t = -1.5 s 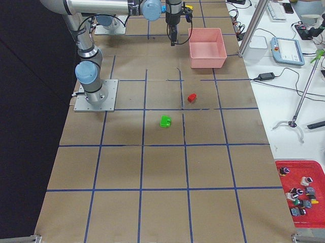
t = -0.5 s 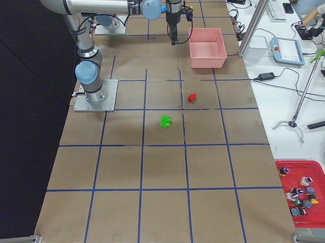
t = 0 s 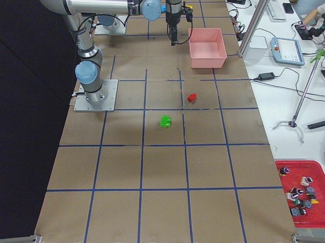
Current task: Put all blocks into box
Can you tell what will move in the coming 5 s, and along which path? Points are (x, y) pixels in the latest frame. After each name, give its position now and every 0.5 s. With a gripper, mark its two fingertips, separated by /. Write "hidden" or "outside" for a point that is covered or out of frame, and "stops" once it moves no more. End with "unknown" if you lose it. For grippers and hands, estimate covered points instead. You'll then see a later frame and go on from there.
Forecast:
robot's left gripper: outside outside outside outside outside outside/(172, 3) (165, 6)/(170, 10) (163, 8)/(167, 12) (162, 8)/(166, 13) (161, 8)/(165, 12) (161, 9)/(163, 12)
robot's right gripper: (172, 36)/(173, 46) (171, 36)/(173, 46) (172, 38)/(173, 49) (175, 53)/(178, 64) (174, 71)/(179, 83) (168, 84)/(175, 96) (169, 98)/(182, 106) (165, 105)/(179, 111) (161, 111)/(174, 116) (161, 114)/(174, 119) (160, 115)/(173, 120)

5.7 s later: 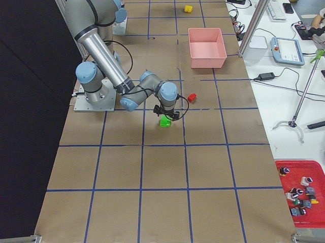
green block: (166, 121) (166, 121) (166, 121) (166, 121) (166, 122) (167, 122) (172, 117) (178, 113) (185, 105) (194, 86) (204, 56)
blue block: hidden hidden (191, 1) (194, 10) (198, 24) (202, 37) (202, 42) (201, 45) (200, 48) stops
robot's left gripper: outside outside outside (199, 11)/(199, 13) (207, 28)/(207, 31) (205, 34)/(206, 37) (205, 23)/(210, 29) (205, 2)/(209, 8) outside outside outside
robot's right gripper: (159, 116)/(172, 120) (161, 114)/(175, 117) (161, 115)/(175, 118) (160, 118)/(173, 121) (161, 119)/(172, 122) (163, 120)/(171, 122) (166, 120)/(172, 122) (168, 119)/(175, 120) (182, 102)/(188, 103) (196, 66)/(203, 68) (206, 38)/(211, 40)

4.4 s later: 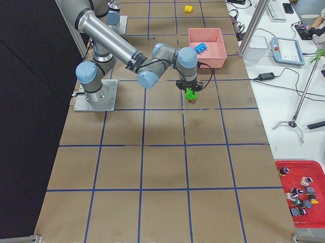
green block: (191, 94) (201, 64) (207, 44) (204, 49) (202, 53) hidden hidden hidden hidden (201, 54) (201, 54)
yellow block: (188, 9) hidden hidden hidden hidden hidden hidden hidden hidden (209, 17) (207, 31)
robot's left gripper: outside outside (191, 1)/(188, 6) (190, 7)/(187, 12) (189, 8)/(186, 13) (190, 8)/(187, 12) (192, 2)/(190, 6) outside outside (208, 14)/(211, 17) (207, 32)/(211, 36)
robot's right gripper: (193, 77)/(200, 78) (204, 43)/(210, 45) (207, 34)/(212, 37) (205, 35)/(214, 40) (208, 40)/(217, 47) (209, 54)/(215, 63) (200, 72)/(205, 82) (190, 82)/(198, 91) (189, 89)/(197, 97) (188, 92)/(197, 100) (190, 94)/(195, 99)

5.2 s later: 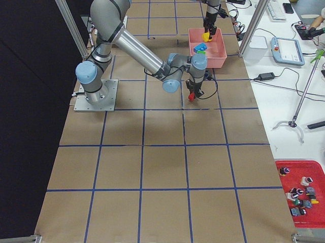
red block: (191, 97) (195, 76) (199, 55) (203, 41) (208, 43) (210, 44) (213, 45) stops
yellow block: (207, 37) (209, 38) (212, 38) stops
robot's left gripper: (206, 35)/(210, 39) (205, 23)/(211, 29) outside/(203, 2) outside outside stops
robot's right gripper: (191, 95)/(194, 98) (198, 83)/(202, 87) (205, 57)/(206, 61) (203, 37)/(203, 41) (209, 34)/(210, 40) (209, 31)/(210, 41) (198, 29)/(201, 38) (175, 30)/(177, 40) (169, 35)/(170, 46) stops

